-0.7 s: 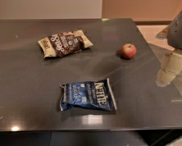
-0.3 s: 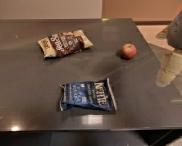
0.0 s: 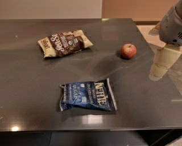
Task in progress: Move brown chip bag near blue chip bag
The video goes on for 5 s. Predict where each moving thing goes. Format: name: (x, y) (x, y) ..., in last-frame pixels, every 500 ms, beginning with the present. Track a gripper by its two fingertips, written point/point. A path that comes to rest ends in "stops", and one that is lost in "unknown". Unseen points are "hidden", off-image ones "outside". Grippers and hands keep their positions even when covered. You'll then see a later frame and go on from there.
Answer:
brown chip bag: (65, 44) (65, 44) (65, 44) (65, 44) (65, 44) (65, 44) (65, 44) (65, 44) (65, 44) (66, 44) (67, 47)
robot gripper: (154, 78)/(150, 33) (135, 67)/(132, 28) (118, 60)/(117, 26) (103, 55)/(105, 25) (93, 52)/(97, 26) (86, 50)/(91, 27) (82, 51)/(86, 29) (79, 51)/(85, 31) (81, 48)/(84, 35) (84, 45)/(85, 39) (85, 46)/(85, 42)

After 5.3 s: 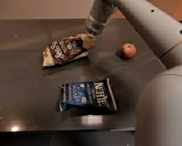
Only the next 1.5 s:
brown chip bag: (67, 50) (69, 59) (73, 65) (76, 68)
robot gripper: (85, 48)/(86, 43) (89, 54)/(89, 48) (94, 58)/(94, 53) (97, 61)/(97, 55)

